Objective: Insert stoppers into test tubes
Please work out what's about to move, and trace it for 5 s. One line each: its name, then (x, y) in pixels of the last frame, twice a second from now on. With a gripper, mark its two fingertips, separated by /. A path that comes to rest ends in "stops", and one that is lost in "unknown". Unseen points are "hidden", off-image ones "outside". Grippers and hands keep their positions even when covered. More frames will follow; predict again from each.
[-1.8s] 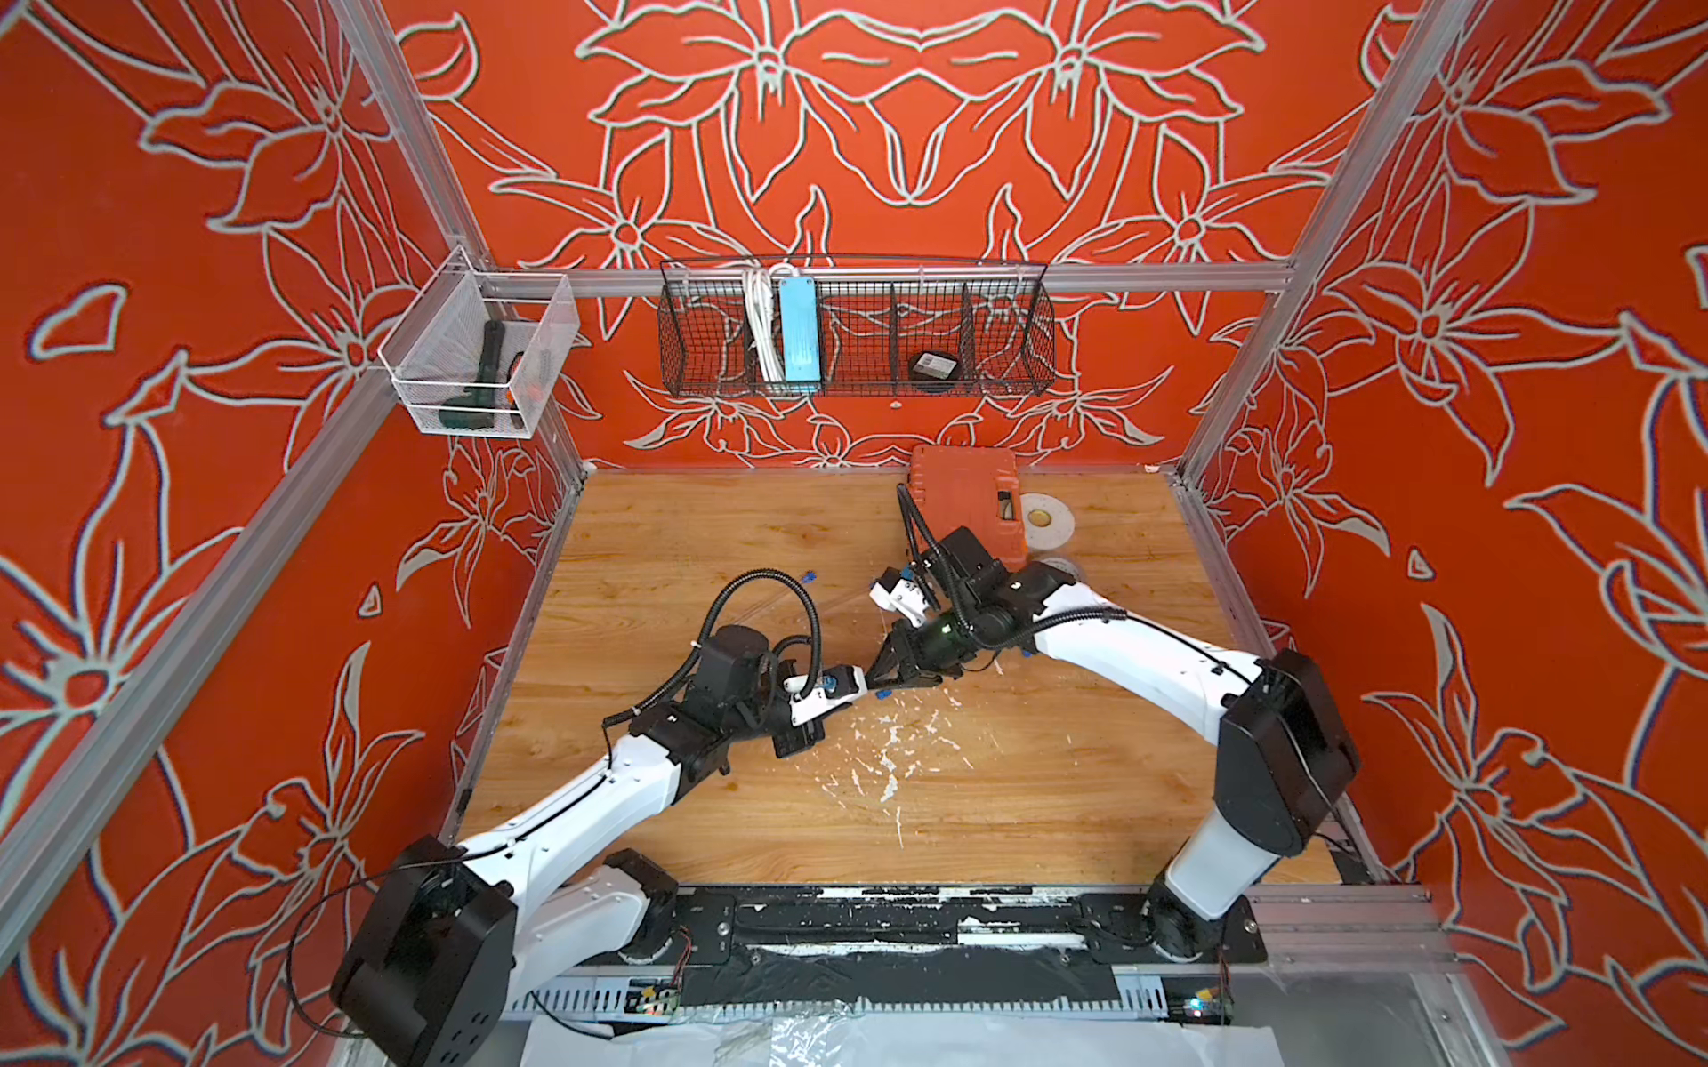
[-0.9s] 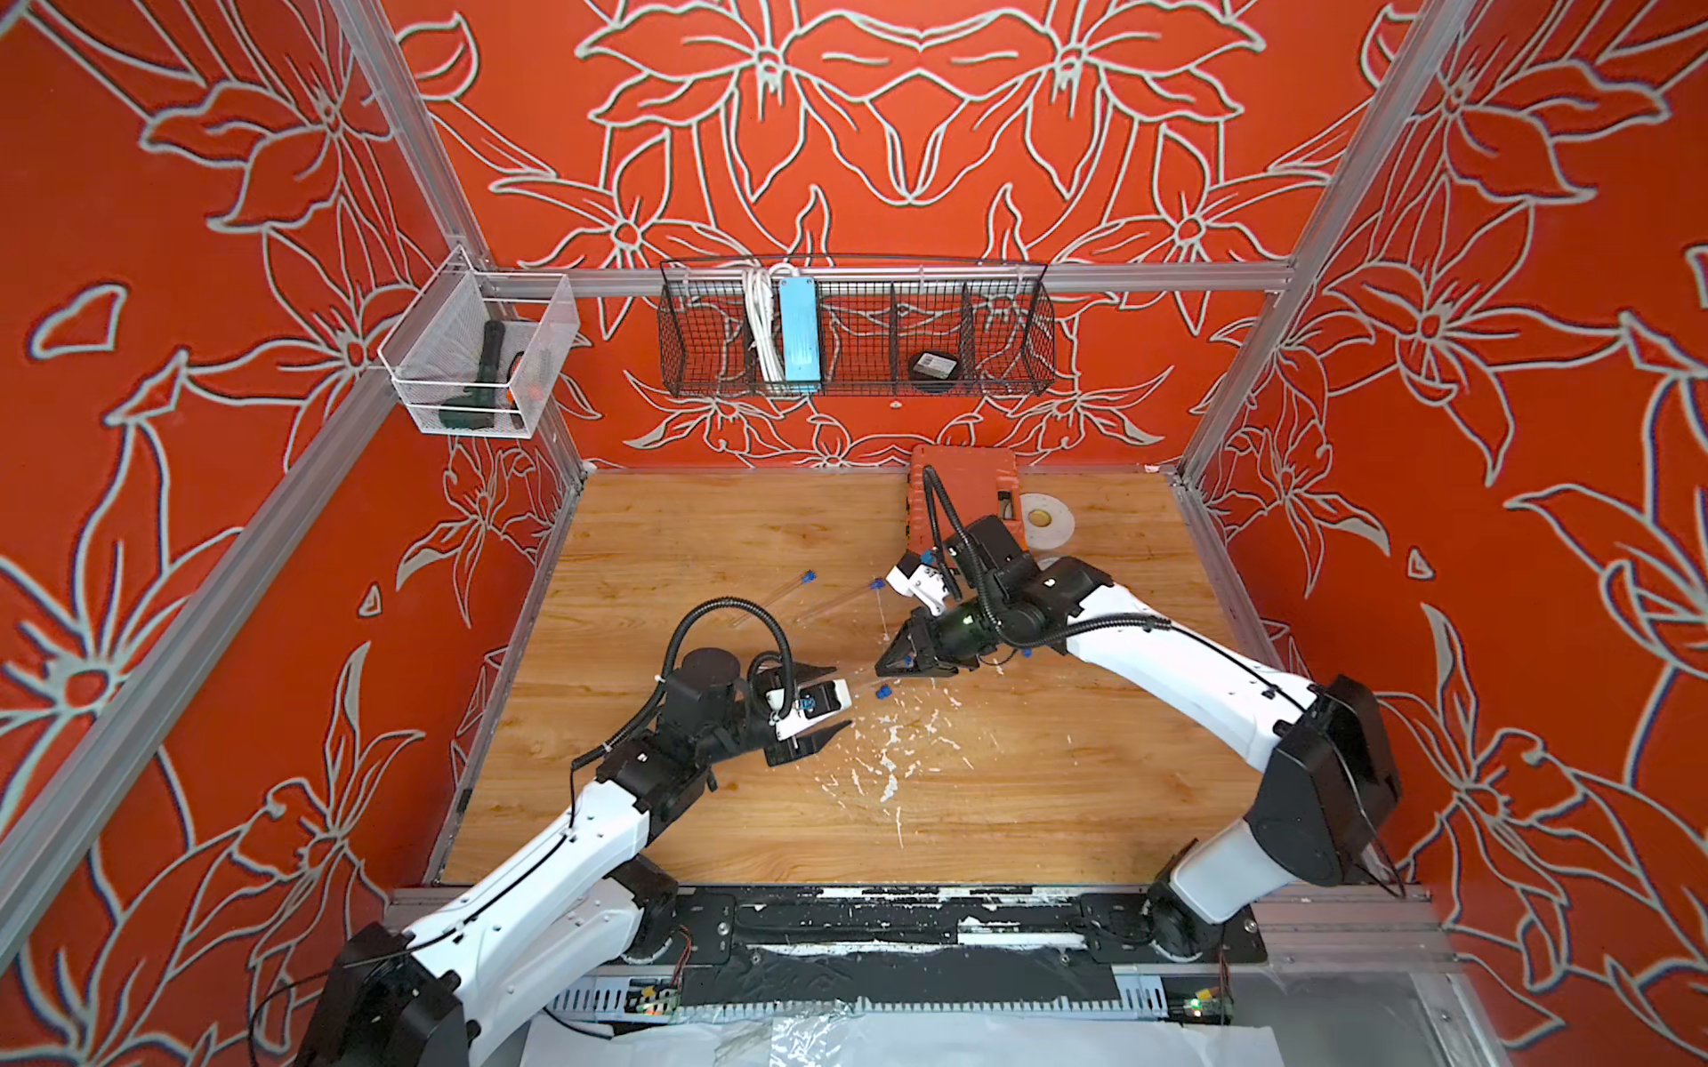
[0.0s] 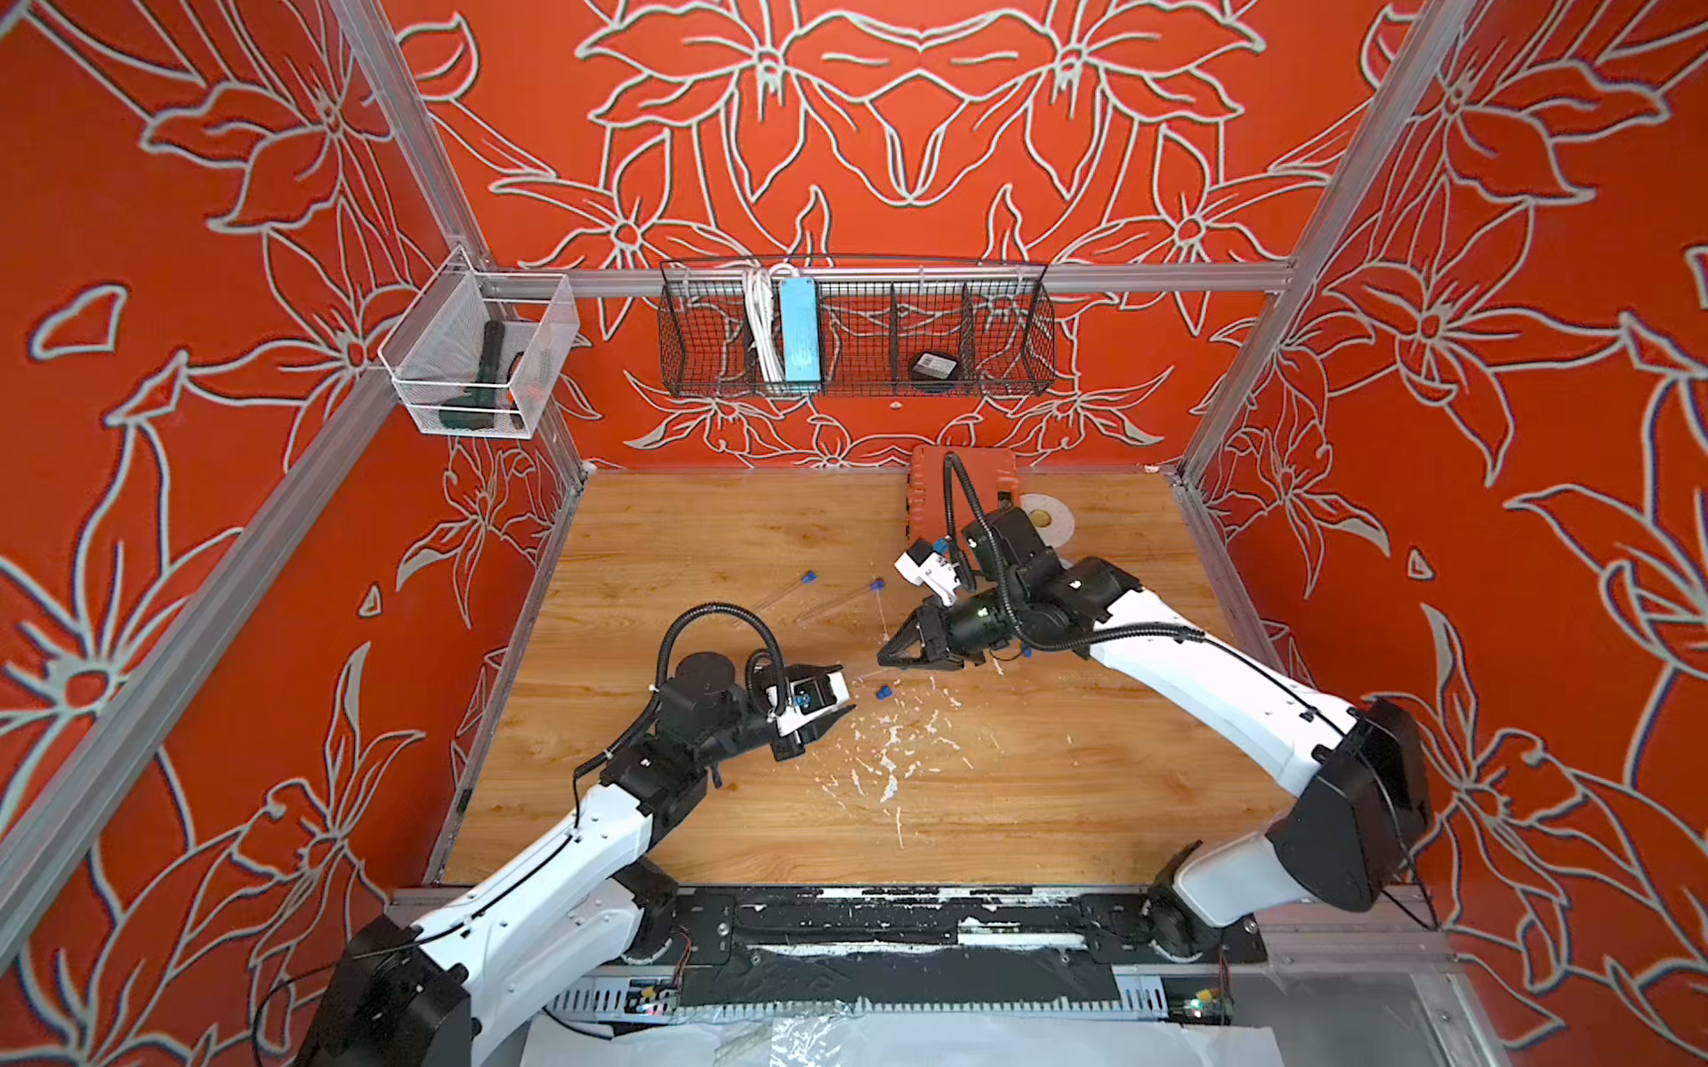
clear test tube: (846, 667) (849, 664) (849, 664) (849, 664) (849, 664) (851, 664) (846, 657) (835, 648) (822, 643) stops
left gripper: (833, 667)/(835, 678) (830, 667)/(833, 678) (830, 667)/(833, 678) (830, 667)/(833, 678) (830, 667)/(833, 678) (830, 667)/(833, 678) (822, 663)/(828, 674) (811, 659)/(817, 667) (798, 654)/(806, 662) stops
right gripper: (878, 654)/(883, 664) (875, 648)/(881, 659) (875, 648)/(881, 659) (875, 648)/(881, 659) (876, 647)/(882, 657) (883, 635)/(889, 646) (973, 619)/(979, 630) (993, 632)/(1001, 643) (1001, 635)/(1011, 646) (980, 654)/(994, 661) (970, 654)/(984, 660)

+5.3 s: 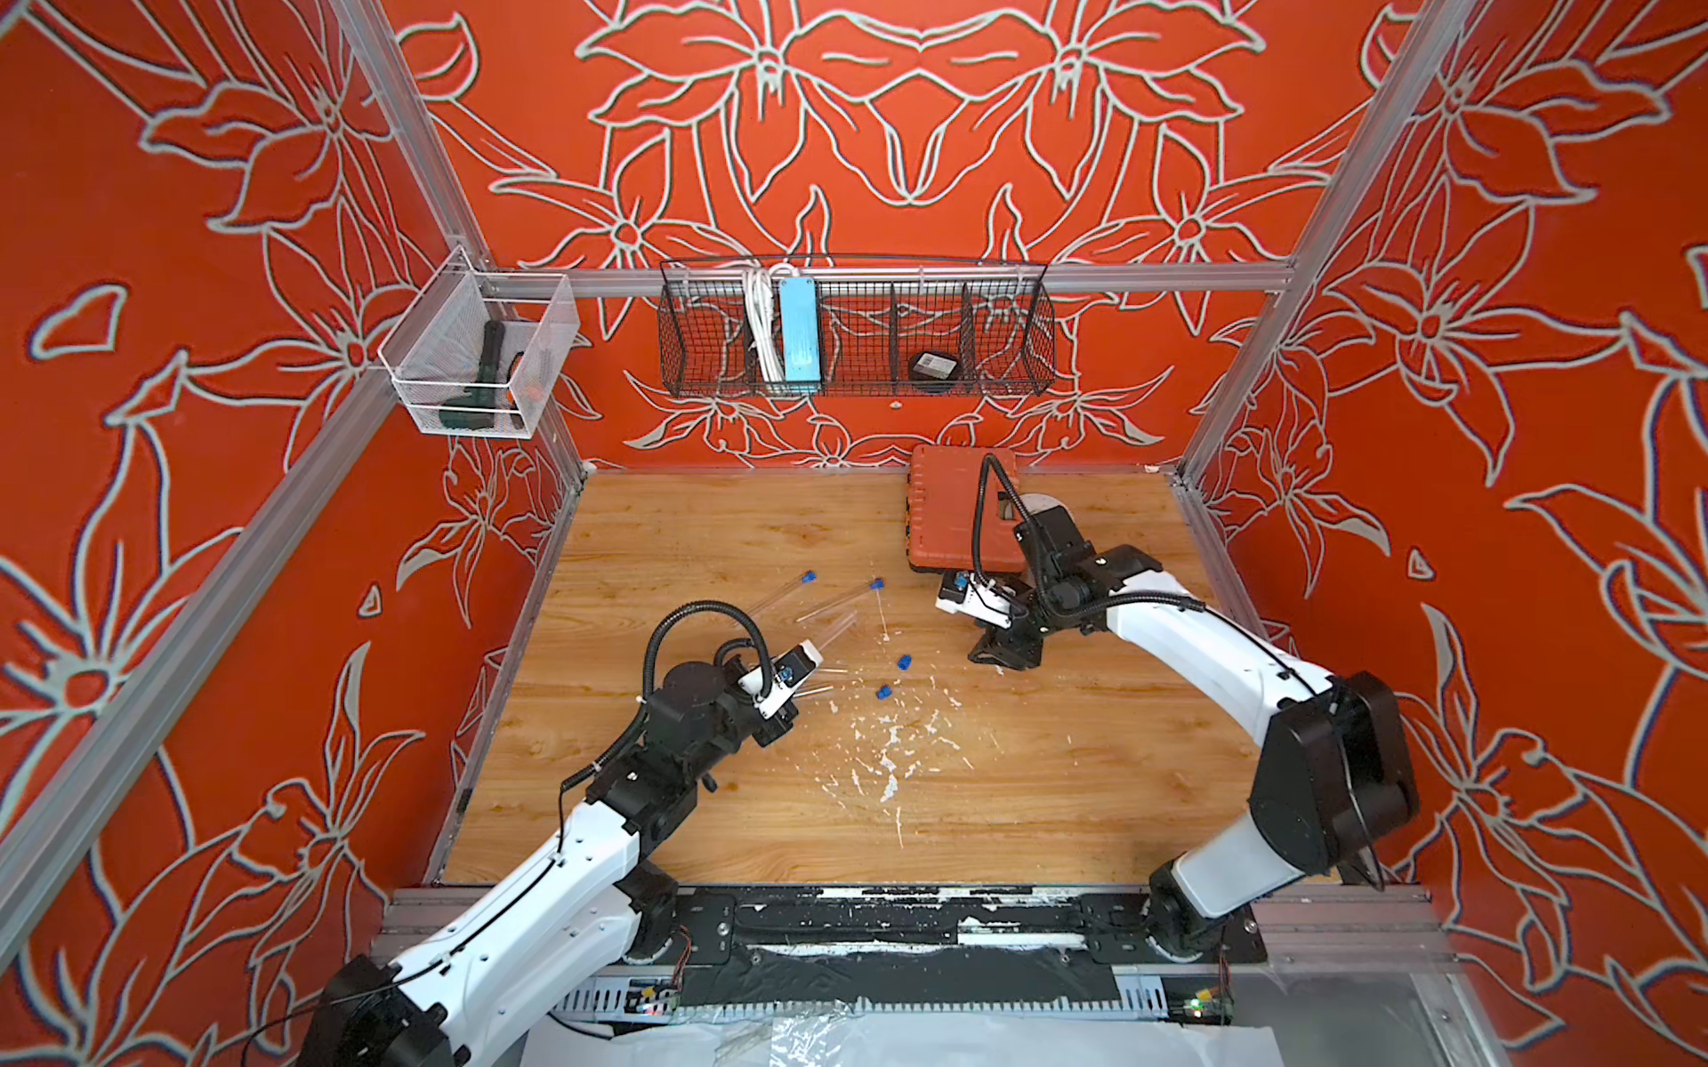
clear test tube: (819, 643) (814, 648) (795, 656) (785, 656) stops
small blue stopper: (883, 691) (883, 691) (883, 691) (883, 691) (883, 691) (883, 691) hidden hidden hidden (915, 720) (915, 720)
left gripper: (795, 656)/(803, 664) (790, 662)/(798, 670) (777, 667)/(785, 675) (766, 667)/(776, 675) stops
right gripper: (969, 656)/(982, 662) (961, 656)/(974, 664) (921, 686)/(934, 691) (893, 690)/(905, 697) (878, 694)/(891, 701) (878, 694)/(889, 699) (891, 706)/(902, 713) (904, 719)/(914, 727) (907, 726)/(918, 736) (921, 726)/(929, 734) (934, 728)/(939, 739)

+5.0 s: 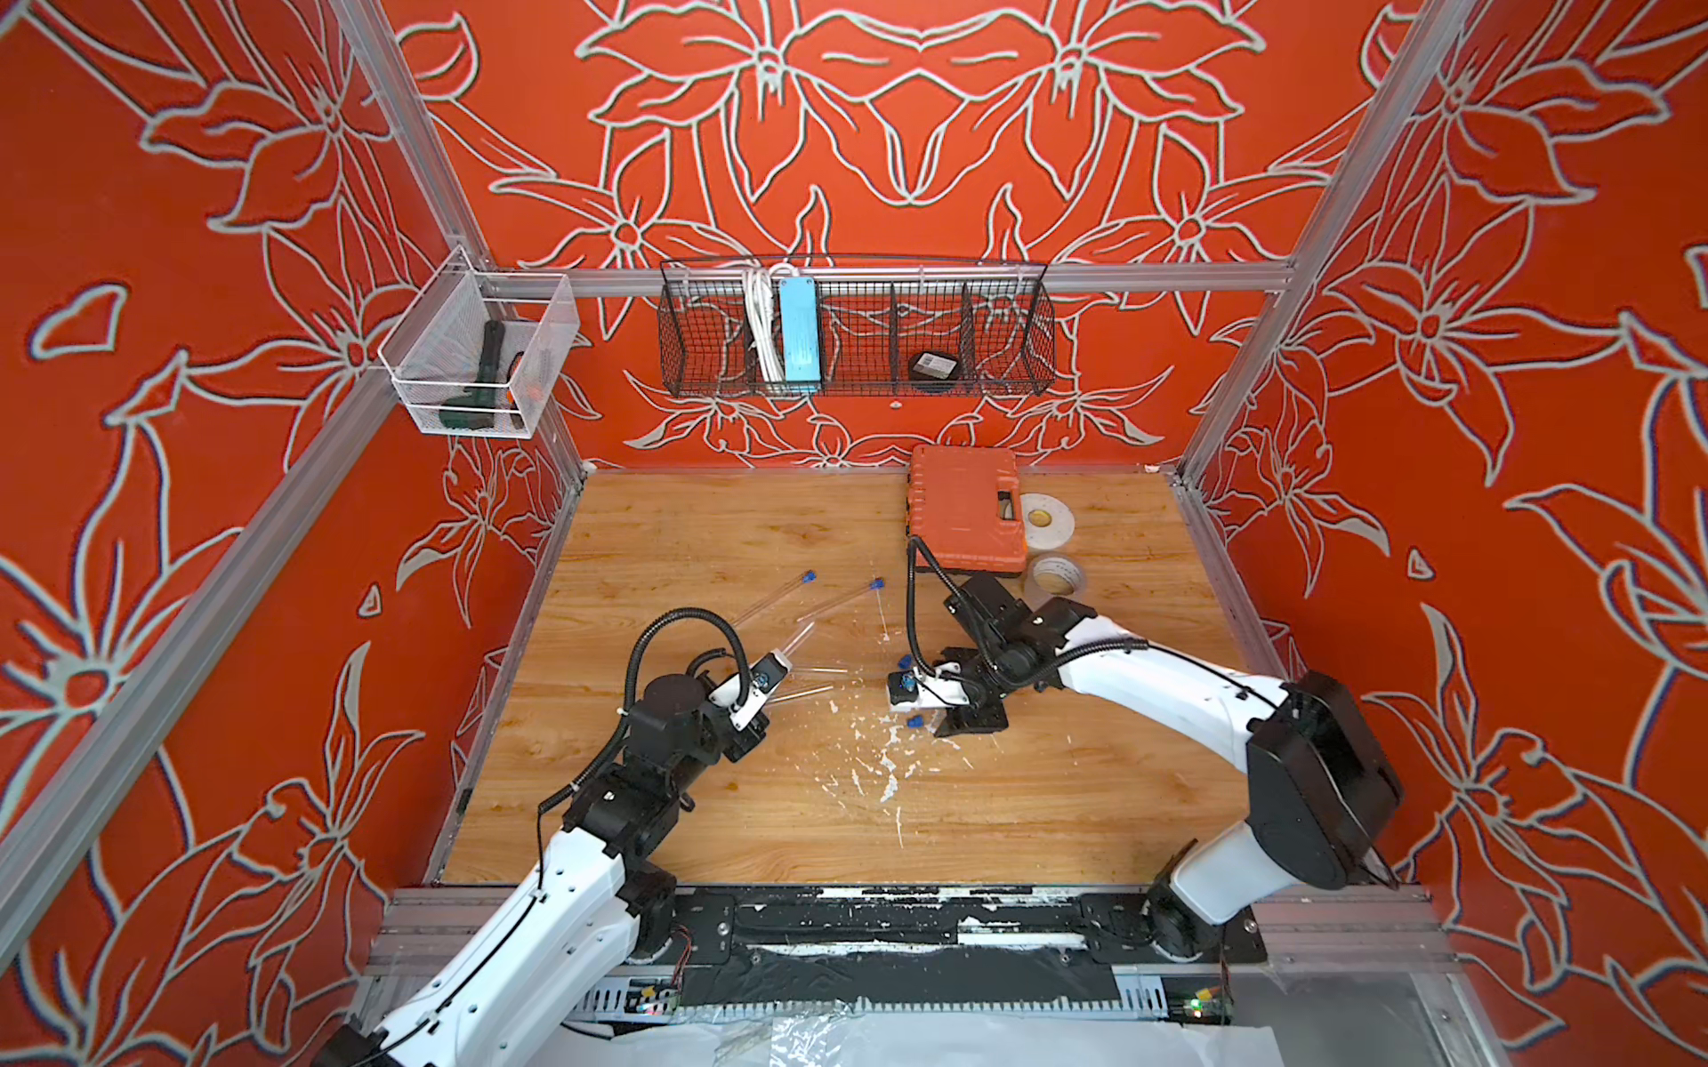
clear test tube: (779, 659) (785, 662) (785, 664) (785, 664) (787, 668) (790, 676) (809, 696) (837, 720) stops
left gripper: (761, 670)/(771, 678) (766, 672)/(774, 680) (766, 675)/(774, 683) (766, 675)/(774, 683) (769, 677)/(776, 686) (774, 681)/(780, 691) (791, 695)/(794, 706) (813, 712)/(813, 723) stops
right gripper: (934, 728)/(939, 739) (947, 720)/(953, 731) (923, 726)/(929, 739) (910, 723)/(918, 736) (909, 720)/(919, 732) (913, 718)/(922, 730) (927, 720)/(934, 732) (927, 718)/(934, 731) (909, 720)/(915, 733) (896, 720)/(901, 733) (895, 718)/(900, 732)

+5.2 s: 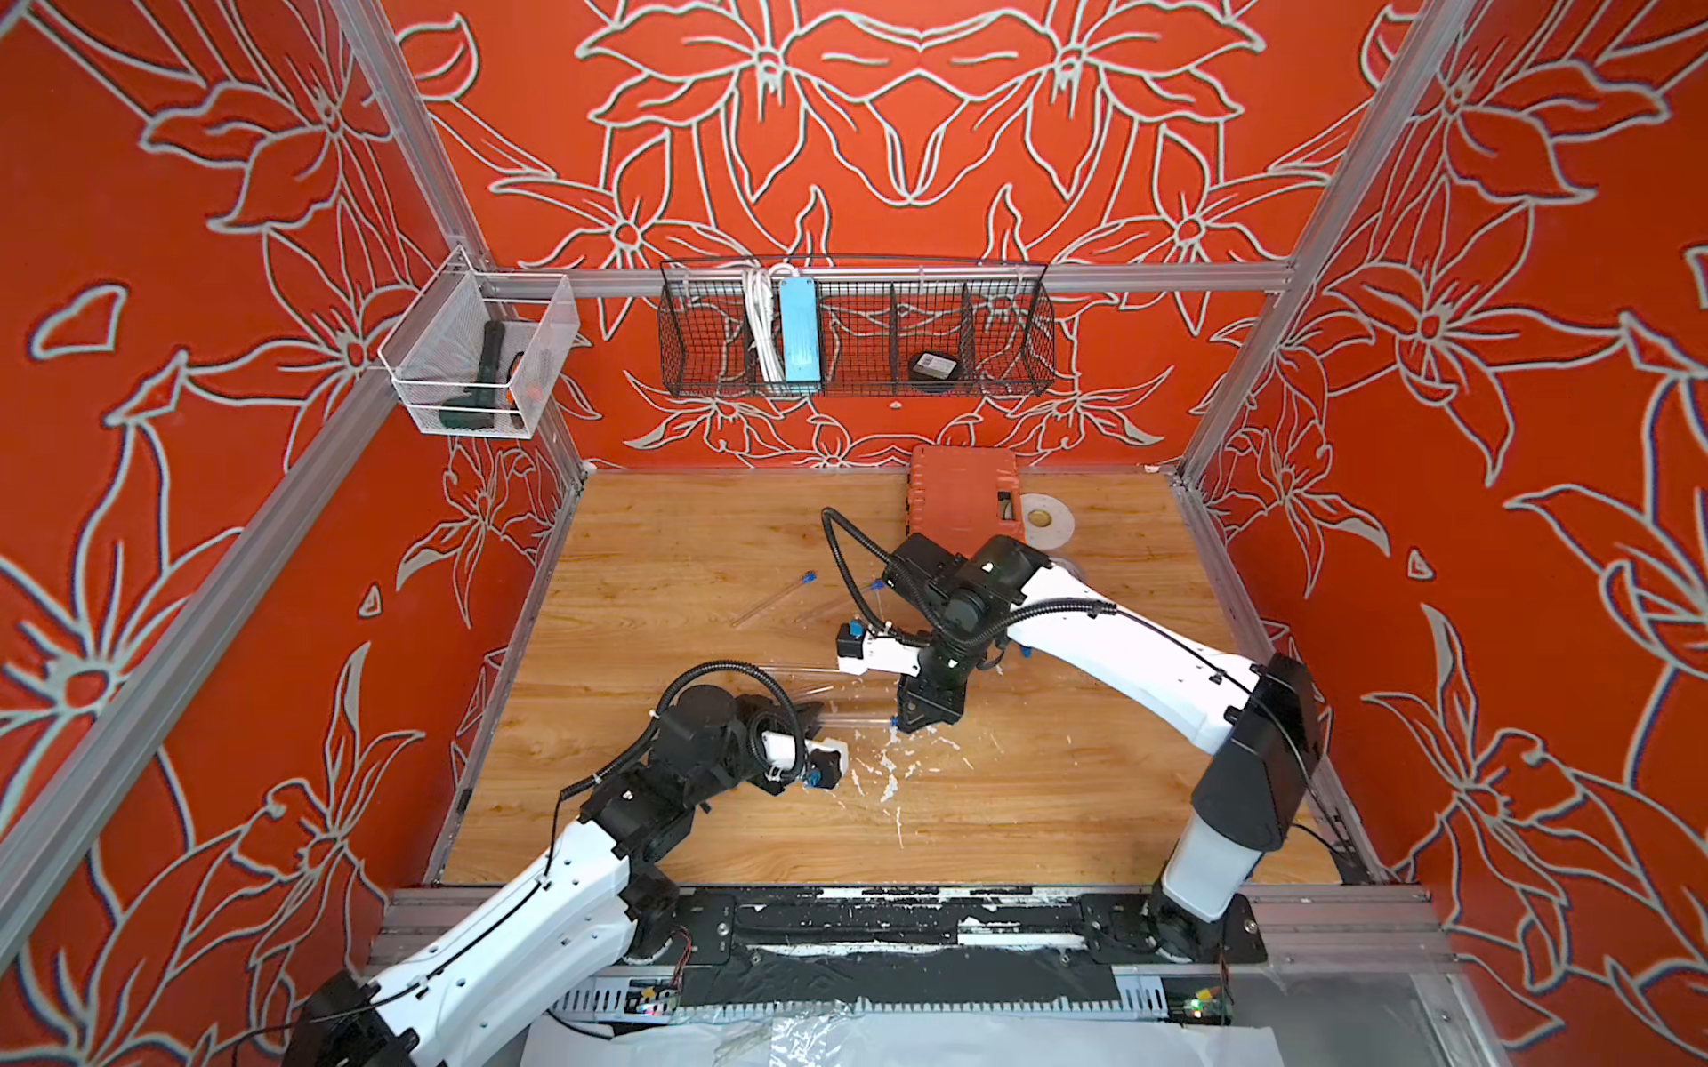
clear test tube: (849, 720) (847, 711) (846, 707) (846, 708) (846, 709) (849, 710) (849, 709) (853, 692) (858, 655) (857, 626) (862, 622)
small blue stopper: (894, 720) (895, 712) (894, 707) (893, 708) (892, 709) (894, 704) (895, 700) (900, 678) (901, 634) (901, 607) (907, 608)
left gripper: (825, 712)/(822, 726) (825, 701)/(822, 714) (825, 697)/(822, 710) (823, 699)/(821, 712) (820, 703)/(820, 716) (823, 704)/(823, 718) (826, 704)/(827, 718) (832, 691)/(835, 704) (836, 659)/(841, 670) (839, 631)/(843, 642) (850, 622)/(852, 632)
right gripper: (894, 718)/(899, 731) (892, 708)/(899, 720) (891, 705)/(899, 718) (890, 704)/(897, 717) (889, 704)/(895, 715) (889, 701)/(894, 712) (897, 678)/(903, 688) (935, 614)/(939, 624) (963, 614)/(966, 624) (975, 618)/(980, 629) (978, 623)/(982, 633)

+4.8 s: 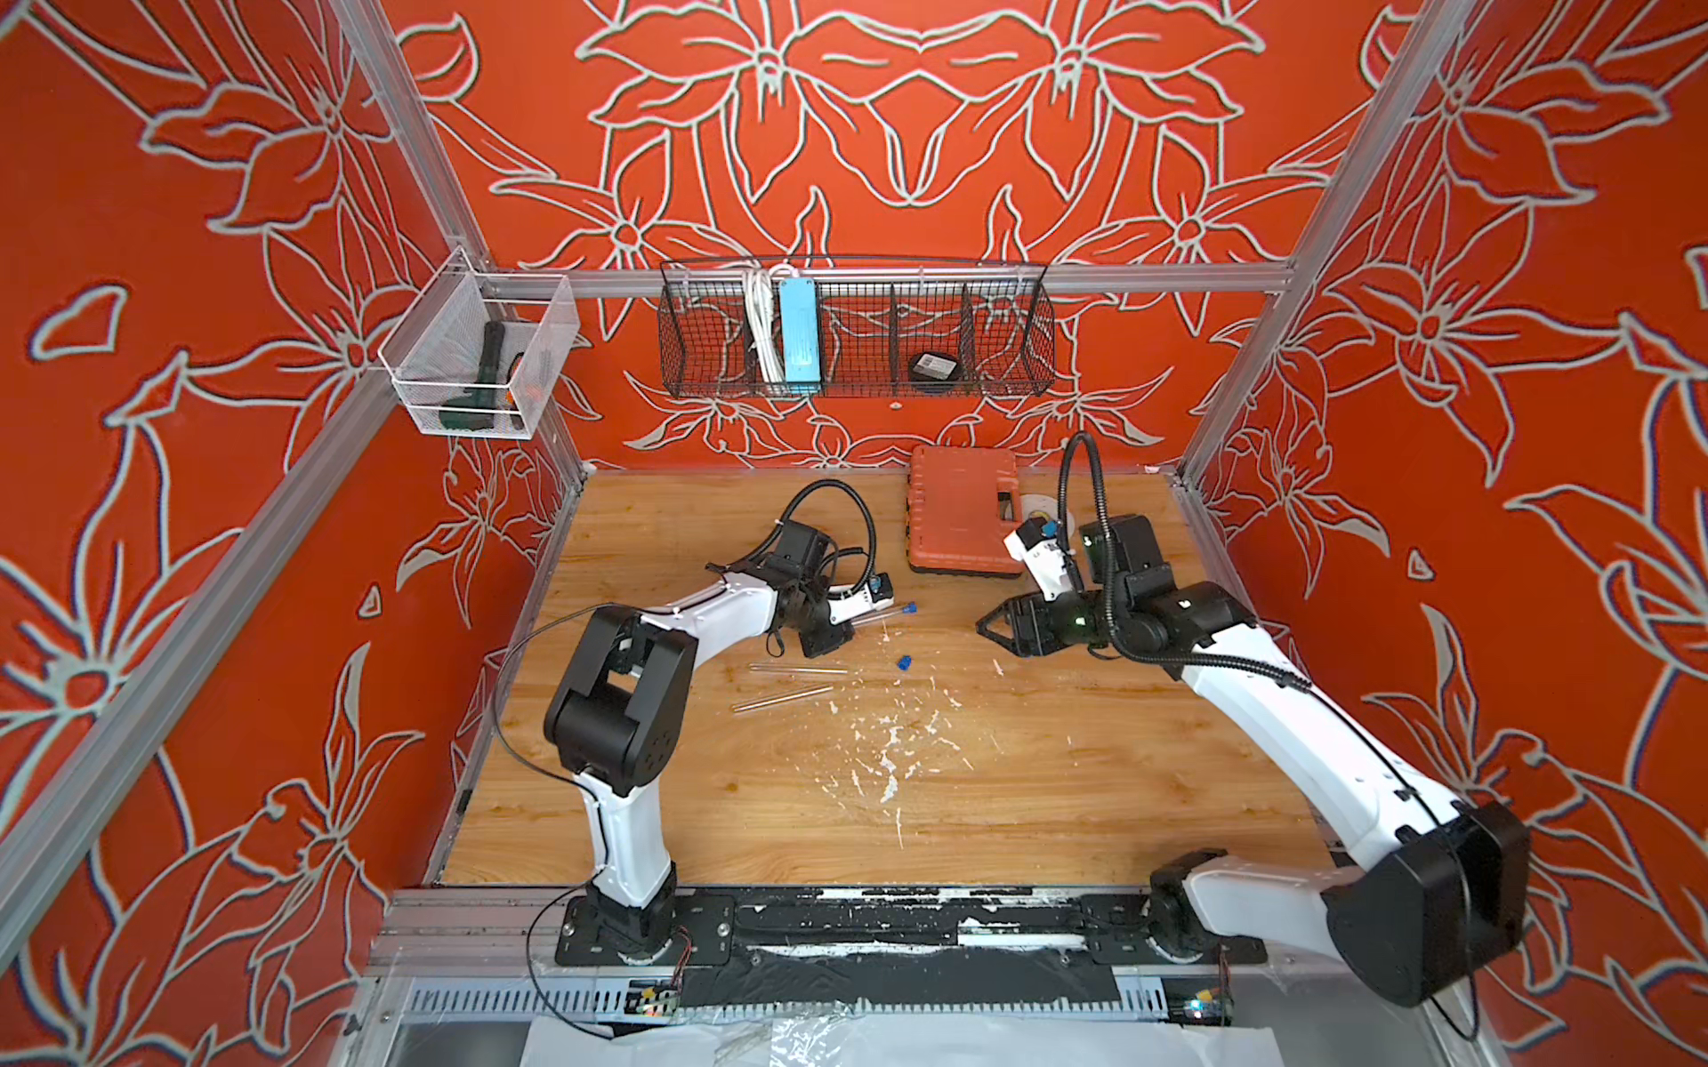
clear test tube: (798, 672) (798, 672) (798, 672) (798, 672) (798, 672) (798, 672) (798, 672) (798, 672) (798, 670) (806, 635) (847, 629)
left gripper: (849, 622)/(851, 632) (851, 622)/(854, 632) (847, 619)/(852, 637) (831, 632)/(836, 650) (812, 649)/(817, 666) (801, 659)/(806, 675) (801, 662)/(806, 678) (805, 664)/(808, 677) (801, 664)/(804, 675) (803, 632)/(808, 643) (833, 628)/(837, 639)
right gripper: (977, 622)/(982, 632) (979, 624)/(982, 635) (979, 629)/(984, 639) (979, 626)/(984, 637) (979, 622)/(983, 632) (979, 620)/(982, 630) (977, 625)/(982, 635) (979, 627)/(982, 638) (979, 627)/(984, 638) (973, 625)/(978, 635) (931, 611)/(936, 622)

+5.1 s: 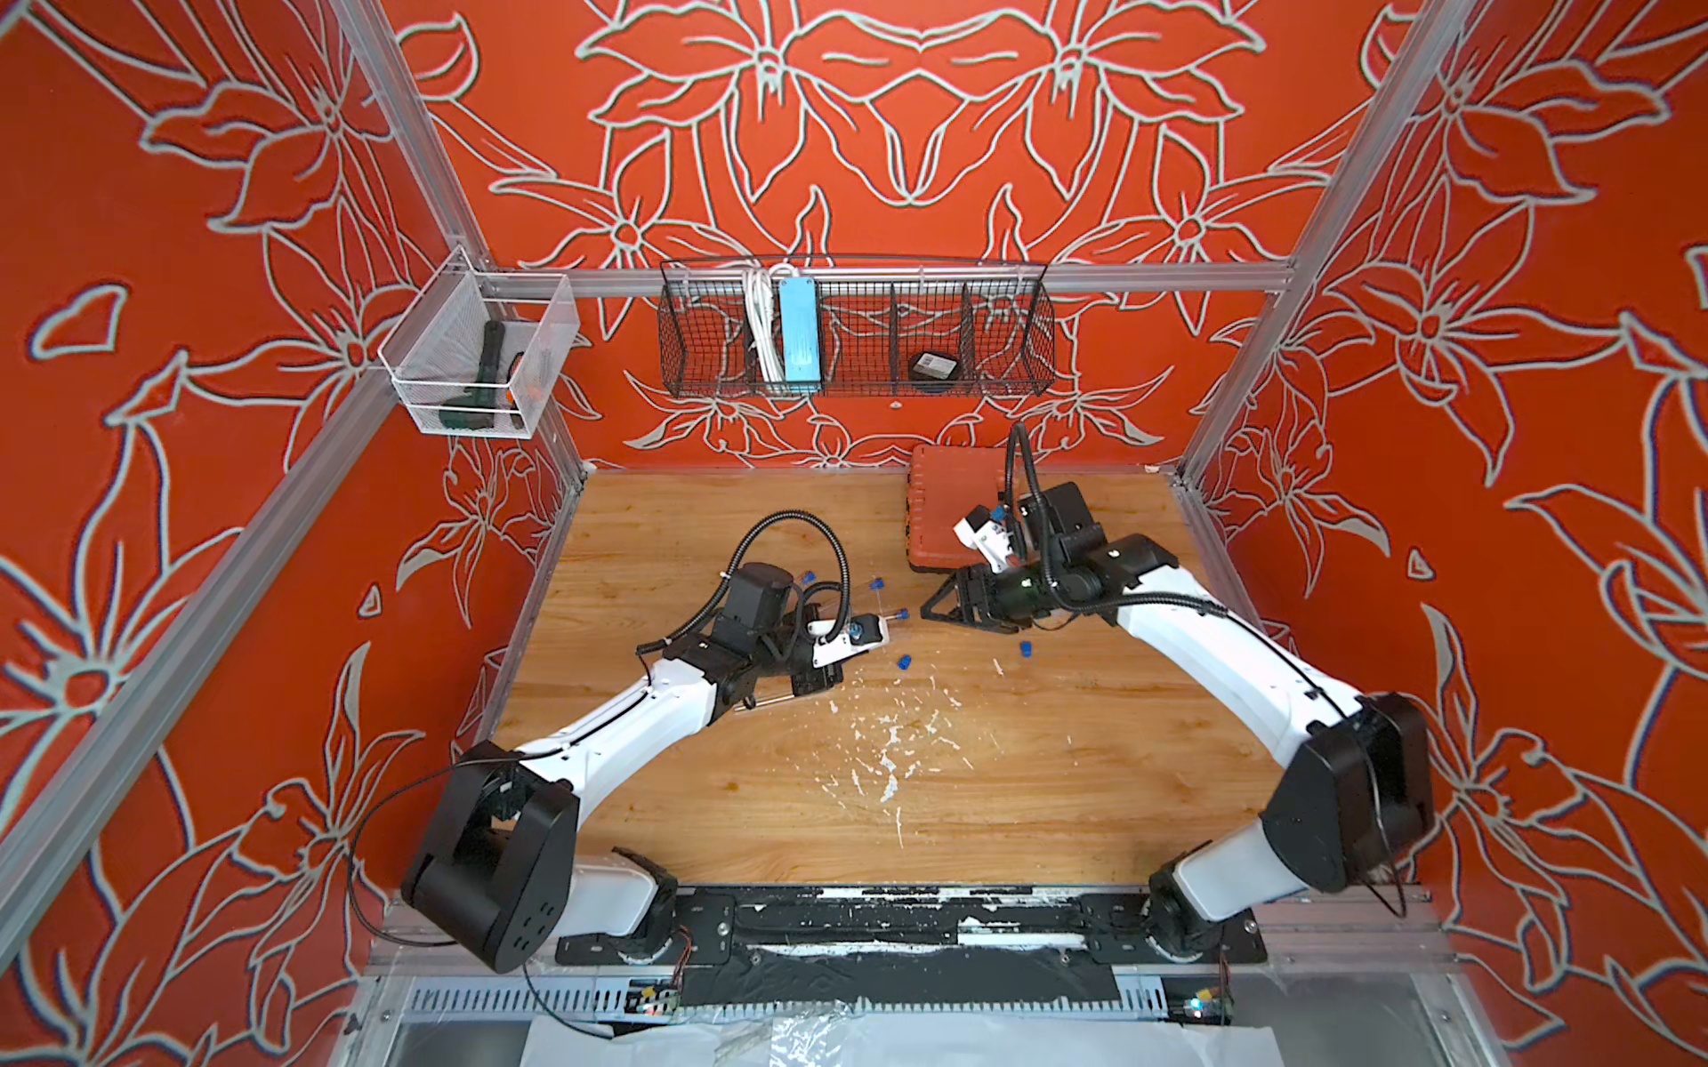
clear test tube: (857, 630) (858, 632) (859, 635) (859, 635) (856, 636) (849, 636) (809, 605) (769, 587) (731, 587) stops
left gripper: (841, 630)/(843, 640) (843, 631)/(846, 642) (846, 632)/(849, 643) (846, 632)/(849, 643) (842, 634)/(844, 645) (833, 636)/(836, 647) (796, 614)/(804, 621) (761, 602)/(772, 605) (729, 606)/(742, 603) stops
right gripper: (921, 608)/(926, 619) (906, 620)/(911, 631) (891, 632)/(897, 643) (891, 630)/(897, 641) (895, 630)/(899, 640) (901, 629)/(904, 640) (922, 626)/(928, 637) (923, 633)/(934, 640) (894, 654)/(915, 654) (892, 665)/(912, 665) (894, 667)/(910, 667)

